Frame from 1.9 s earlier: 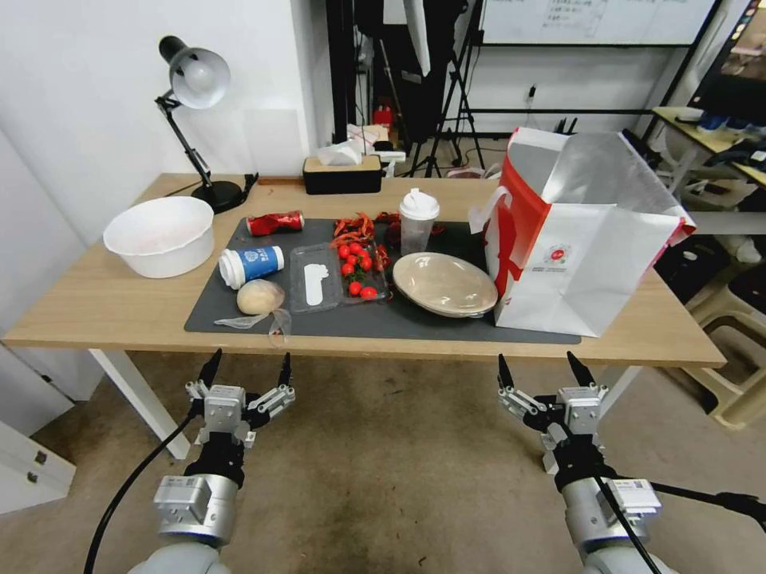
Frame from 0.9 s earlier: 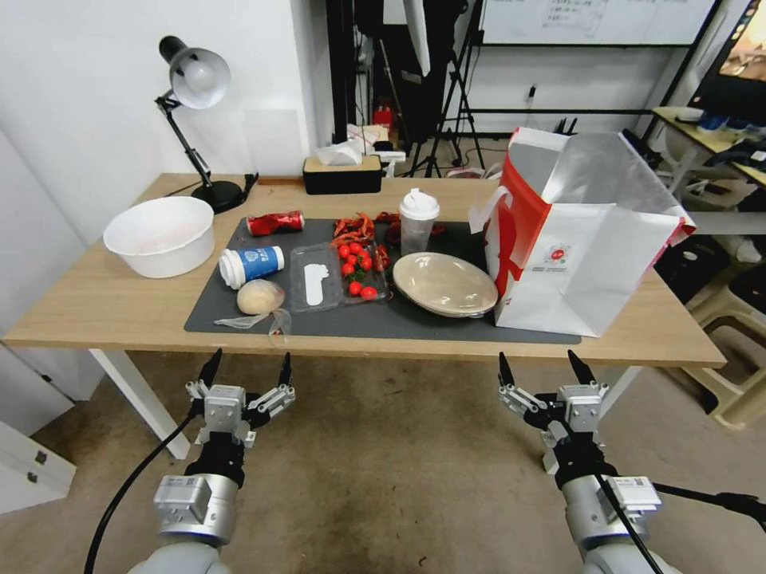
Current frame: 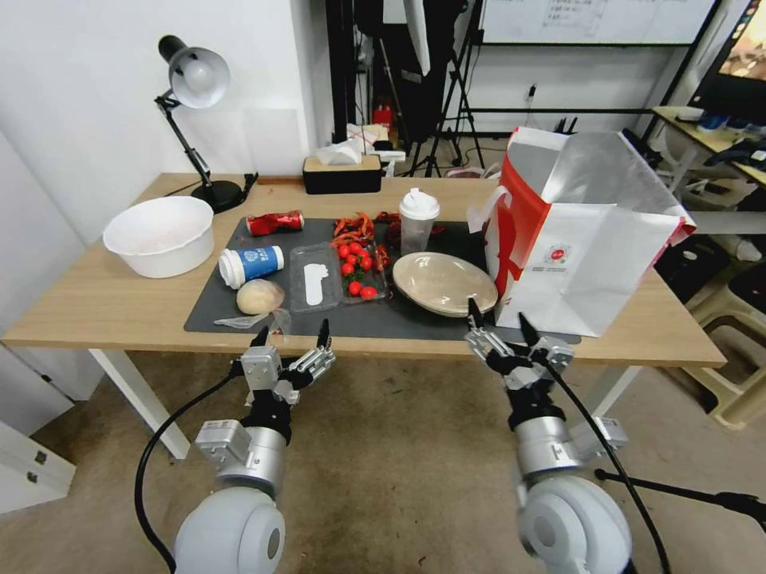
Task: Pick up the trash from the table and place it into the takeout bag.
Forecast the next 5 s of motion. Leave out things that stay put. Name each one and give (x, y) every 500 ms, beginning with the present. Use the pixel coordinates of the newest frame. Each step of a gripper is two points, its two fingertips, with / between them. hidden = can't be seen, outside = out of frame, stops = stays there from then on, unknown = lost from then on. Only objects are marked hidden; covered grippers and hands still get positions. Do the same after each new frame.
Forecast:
beige oval plate: (444, 285) (444, 285) (443, 284) (438, 282) (434, 280) (435, 249) (520, 151) (580, 120) (584, 155) (582, 189) hidden
robot's left gripper: (270, 329)/(327, 322) (261, 327)/(318, 320) (252, 324)/(311, 317) (252, 325)/(311, 318) (254, 325)/(312, 320) (254, 325)/(312, 319) (255, 325)/(313, 319) (258, 324)/(318, 319) (255, 323)/(315, 318) (253, 320)/(313, 317) (249, 320)/(309, 320)
robot's right gripper: (521, 314)/(473, 301) (478, 325)/(450, 299) (474, 313)/(452, 289) (464, 309)/(455, 300) (463, 309)/(463, 309) (466, 294)/(465, 294) (531, 197)/(531, 197) (660, 153)/(660, 153) (659, 169)/(635, 159) (627, 154)/(583, 138) (557, 254)/(494, 260)

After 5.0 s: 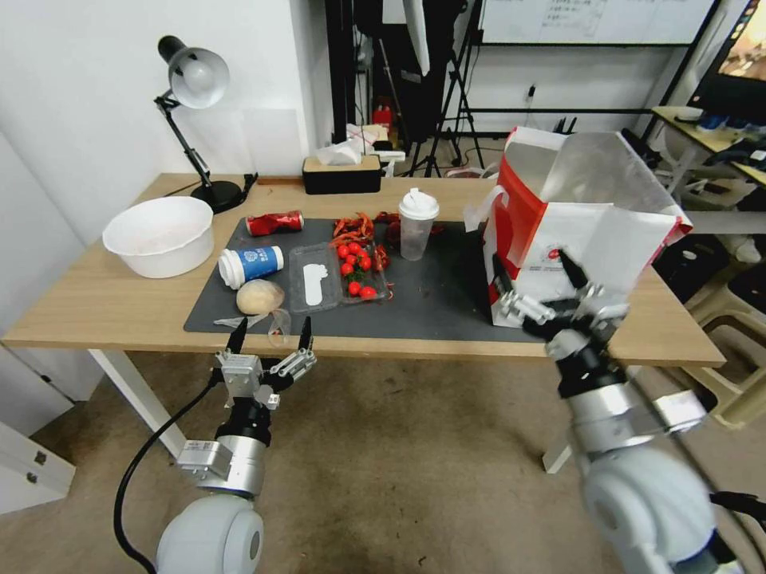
clear cup with white lid: (416, 224) (416, 224) (416, 224) (416, 224) (416, 224) (416, 224) (416, 224) (414, 225) (409, 207) (425, 176) (521, 91)
robot's right gripper: (557, 254)/(494, 260) (521, 318)/(463, 324) (505, 313)/(450, 316) (471, 269)/(423, 265) (446, 237)/(401, 233) (439, 235)/(397, 233) (430, 233)/(397, 231) (416, 229)/(406, 229) (415, 221)/(414, 221) (400, 181)/(400, 181) (501, 76)/(501, 76)

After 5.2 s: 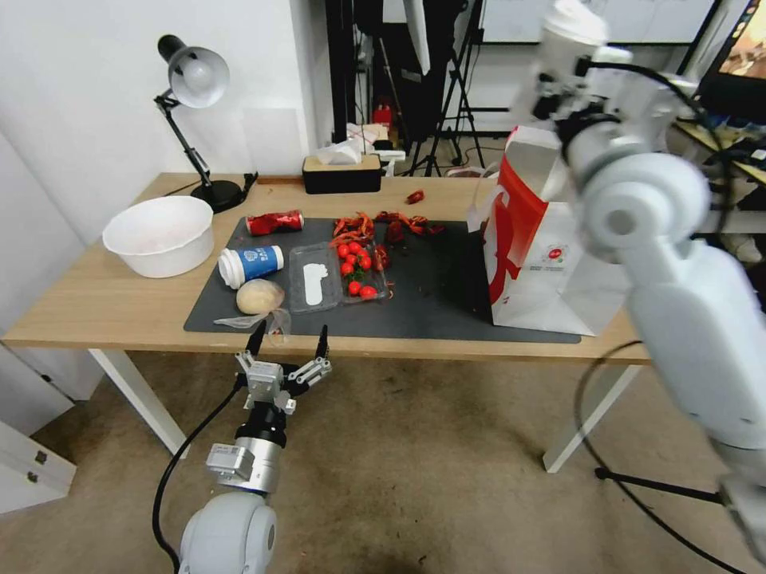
clear cup with white lid: (559, 57) (591, 141) (578, 183) (560, 216) hidden hidden hidden hidden hidden hidden hidden
robot's left gripper: (268, 323)/(326, 328) (278, 321)/(336, 327) (282, 318)/(340, 326) (282, 318)/(340, 325) (281, 320)/(339, 327) (278, 321)/(337, 329) (277, 323)/(335, 330) (277, 324)/(335, 331) (277, 324)/(335, 332) (265, 315)/(323, 323) (243, 293)/(293, 300)
robot's right gripper: (552, 77)/(552, 77) (586, 140)/(586, 140) (584, 180)/(580, 179) (595, 180)/(563, 173) (625, 97)/(566, 84) (592, 144)/(521, 150) (572, 232)/(502, 240) (556, 313)/(493, 317) (552, 341)/(492, 342) (555, 337)/(495, 338) (555, 330)/(494, 331)

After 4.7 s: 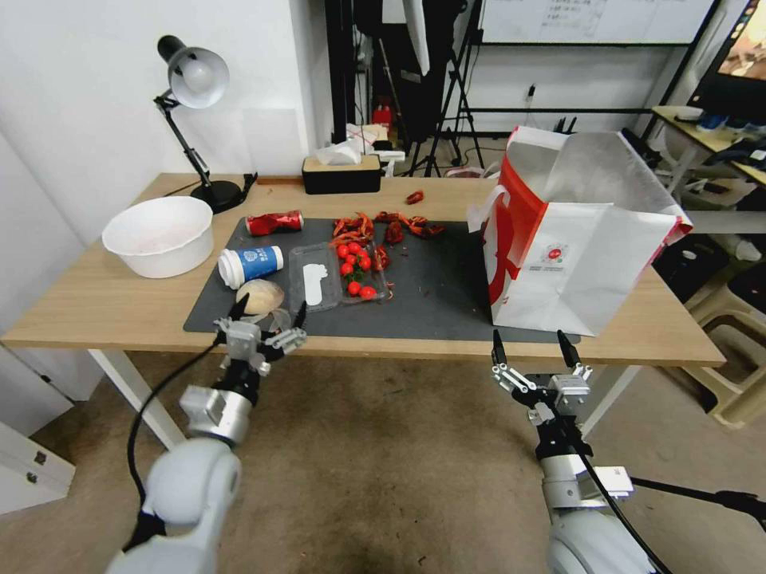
bun in plastic wrapper: (259, 304) (259, 304) (260, 303) (265, 297) (285, 263) (339, 212) (481, 166) (564, 147) hidden hidden hidden
robot's left gripper: (251, 296)/(306, 304) (239, 294)/(287, 300) (240, 294)/(276, 298) (255, 293)/(265, 295) (286, 251)/(288, 252) (333, 202)/(335, 204) (460, 150)/(462, 151) (568, 140)/(570, 142) (577, 136)/(589, 152) (559, 111)/(590, 149) (437, 111)/(479, 131)
robot's right gripper: (556, 332)/(495, 333) (555, 329)/(494, 330) (554, 330)/(493, 331) (555, 331)/(494, 332) (556, 333)/(495, 333) (556, 328)/(494, 327) (562, 326)/(500, 324) (565, 321)/(504, 317) stops

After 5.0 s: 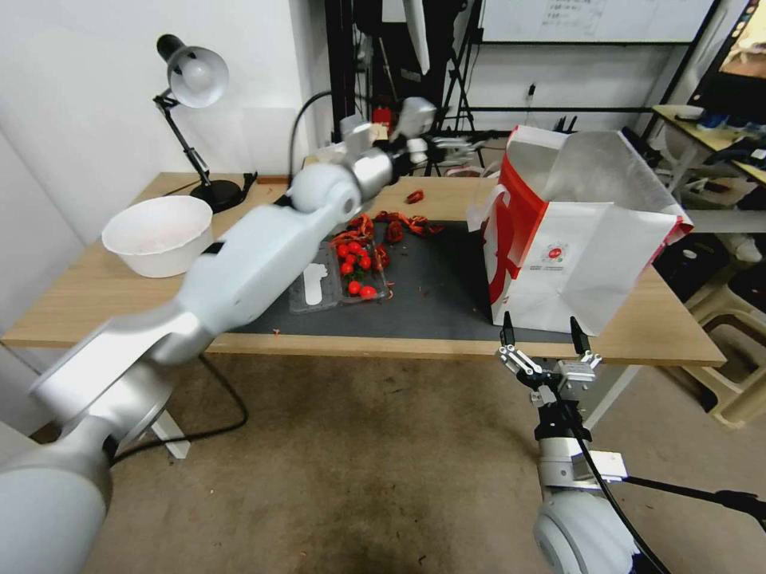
robot's left gripper: (437, 111)/(479, 131) (337, 156)/(381, 164) (288, 199)/(336, 205) (263, 239)/(314, 243) (225, 293)/(279, 294) (216, 317)/(270, 318) (213, 302)/(269, 306) (228, 277)/(278, 290) (242, 240)/(281, 272) (249, 234)/(276, 272) (255, 240)/(275, 277)
robot's right gripper: (568, 319)/(506, 315) (561, 320)/(499, 317) (559, 322)/(497, 319) (559, 323)/(497, 321) (558, 327)/(496, 324) (556, 334)/(495, 330) (553, 336)/(493, 332) (555, 334)/(495, 330) (548, 331)/(489, 328) (536, 330)/(477, 328) (539, 329)/(480, 326)

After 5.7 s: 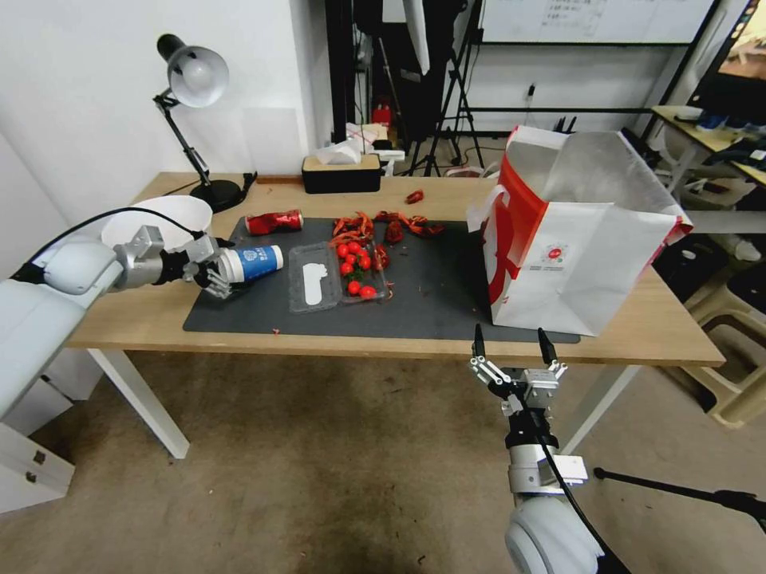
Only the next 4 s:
blue paper coffee cup: (250, 264) (275, 238) (300, 212) (326, 185) (443, 127) (562, 113) (608, 140) hidden hidden
robot's left gripper: (232, 247)/(250, 285) (235, 255)/(248, 285) (251, 242)/(262, 268) (323, 171)/(335, 199) (418, 113)/(428, 144) (456, 100)/(466, 133) (545, 96)/(554, 146) (567, 117)/(576, 172) (422, 77)/(461, 107)
robot's right gripper: (537, 330)/(478, 327) (537, 330)/(478, 327) (537, 330)/(478, 327) (543, 330)/(484, 326) (548, 327)/(487, 323) (549, 327)/(489, 323) (553, 327)/(493, 322) stops

